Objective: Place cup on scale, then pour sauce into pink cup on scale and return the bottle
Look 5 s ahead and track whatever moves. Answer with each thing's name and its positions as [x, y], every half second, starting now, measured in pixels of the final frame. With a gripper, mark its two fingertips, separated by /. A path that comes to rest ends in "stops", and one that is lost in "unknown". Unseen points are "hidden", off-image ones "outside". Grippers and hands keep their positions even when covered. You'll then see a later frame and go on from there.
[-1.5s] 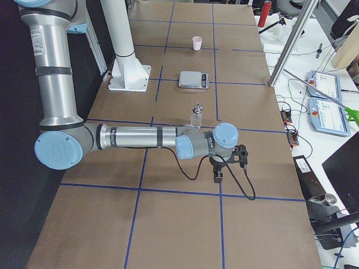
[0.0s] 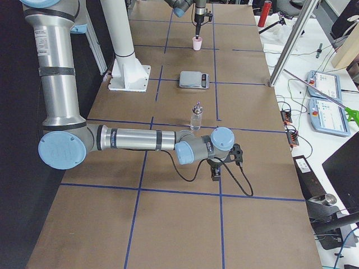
pink cup: [197, 43] [197, 43] [197, 46] [198, 54] [199, 62] [199, 71] [197, 71] [195, 71] [192, 72] stops
robot's left gripper: [198, 36]/[197, 39] [196, 40]/[195, 42] [200, 40]/[200, 40] [204, 45]/[204, 45] [196, 60]/[196, 60] [196, 68]/[197, 69] [195, 68]/[196, 69] [192, 66]/[192, 66] [189, 68]/[189, 68] [188, 68]/[189, 70] [189, 61]/[190, 62]
robot's right gripper: [211, 159]/[213, 176] [210, 158]/[213, 176] [211, 156]/[214, 174] [212, 154]/[215, 171] [212, 151]/[216, 168] [210, 151]/[215, 168] [210, 152]/[214, 169] [210, 152]/[214, 169] [209, 153]/[213, 170] [209, 153]/[213, 170] [210, 148]/[214, 165]

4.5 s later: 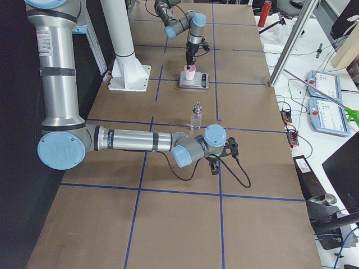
robot's left gripper: [188, 68]/[188, 70] [189, 61]/[190, 63] [195, 47]/[197, 49] [198, 43]/[200, 45] [199, 41]/[201, 43] [209, 32]/[210, 34] [215, 25]/[215, 27] [217, 20]/[216, 24] stops
robot's right gripper: [209, 153]/[213, 170] [210, 148]/[214, 165] [205, 129]/[209, 146] [193, 111]/[196, 128] [179, 105]/[180, 120] [178, 111]/[179, 125] [185, 112]/[186, 125] [188, 112]/[189, 125] [190, 114]/[191, 125] [191, 113]/[192, 125] [193, 113]/[193, 125]

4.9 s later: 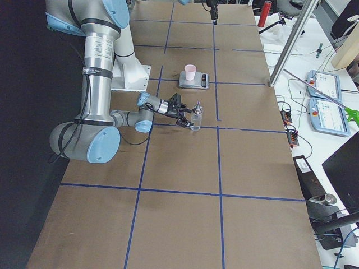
clear glass sauce bottle with metal spout: [196, 117] [196, 117] [196, 117] [196, 117] [196, 117] [196, 117] [199, 111] [202, 102] [206, 94] [207, 87] [205, 85]
robot's right gripper: [192, 113]/[193, 125] [193, 113]/[194, 125] [193, 113]/[194, 124] [194, 114]/[196, 125] [196, 114]/[197, 125] [198, 114]/[198, 125] [200, 115]/[201, 124] [207, 101]/[208, 108] [209, 93]/[210, 99] [209, 87]/[211, 92] [206, 85]/[210, 88]

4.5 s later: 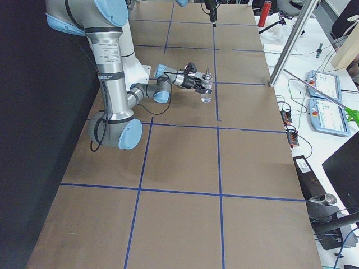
clear glass sauce bottle with metal spout: [207, 87] [205, 85] [203, 82] [200, 80] [199, 81] [199, 80] [200, 79] [201, 77] [201, 76] [200, 76] [198, 77]
robot's right gripper: [209, 87]/[211, 93] [206, 85]/[210, 88] [203, 87]/[207, 87] [202, 84]/[206, 80] [201, 84]/[205, 78] [201, 84]/[205, 77] [202, 84]/[205, 76] [203, 82]/[206, 73] [203, 81]/[206, 72] [203, 80]/[206, 70] [201, 80]/[204, 73]

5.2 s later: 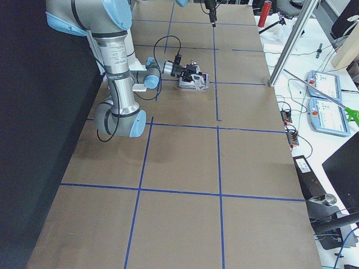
clear glass sauce bottle with metal spout: [197, 78] [197, 78] [197, 78] [197, 82] [196, 91] [196, 99] [195, 107] [194, 111] [191, 111] stops
robot's left gripper: [216, 22]/[215, 27] [216, 21]/[215, 27] [216, 22]/[215, 27] [216, 21]/[215, 27] [216, 21]/[215, 26] [217, 13]/[215, 18] stops
robot's right gripper: [200, 80]/[202, 75] [197, 77]/[199, 76] [198, 76]/[200, 79] [200, 84]/[200, 90] [200, 91]/[199, 99] [200, 95]/[198, 103] [200, 107]/[198, 114] [199, 111]/[197, 118] [195, 111]/[193, 118] [193, 112]/[191, 119] [192, 111]/[190, 118]

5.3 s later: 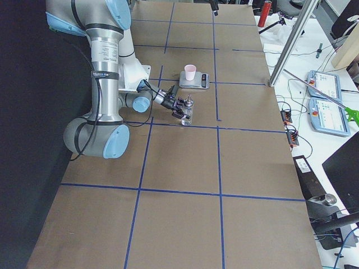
robot's left gripper: [218, 11]/[217, 16] [218, 11]/[217, 16] [218, 11]/[217, 16] [218, 11]/[217, 16] [218, 12]/[218, 18] [219, 15]/[218, 21] [218, 17]/[217, 22] [218, 12]/[215, 17] [212, 6]/[210, 11] [204, 2]/[202, 6] [202, 1]/[200, 5]
robot's right gripper: [192, 111]/[190, 118] [190, 109]/[187, 119] [185, 108]/[182, 118] [176, 112]/[175, 122] [172, 120]/[170, 130] [172, 126]/[170, 136] [178, 133]/[176, 144] [189, 147]/[189, 161] [198, 157]/[200, 173] [211, 154]/[215, 171] [211, 153]/[216, 171]

